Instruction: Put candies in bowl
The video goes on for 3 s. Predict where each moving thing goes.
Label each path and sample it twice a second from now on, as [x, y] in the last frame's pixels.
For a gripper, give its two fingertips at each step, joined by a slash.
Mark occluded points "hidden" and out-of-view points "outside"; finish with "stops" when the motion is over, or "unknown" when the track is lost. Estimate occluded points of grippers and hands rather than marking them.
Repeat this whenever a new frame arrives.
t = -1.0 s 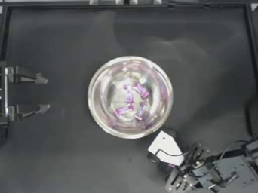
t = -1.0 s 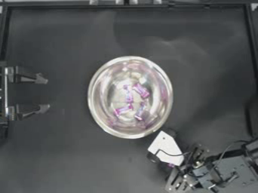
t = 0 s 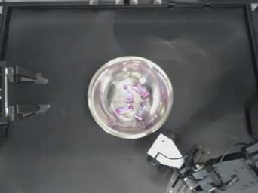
purple wrapped candy: hidden hidden [157, 125] [144, 99] [137, 90] [133, 103] [133, 104]
right gripper: [170, 158]/[167, 162] [165, 143]/[162, 147] [160, 127]/[158, 131] [146, 97]/[144, 101] [140, 87]/[138, 92] [142, 81]/[130, 102] [145, 77]/[133, 98]

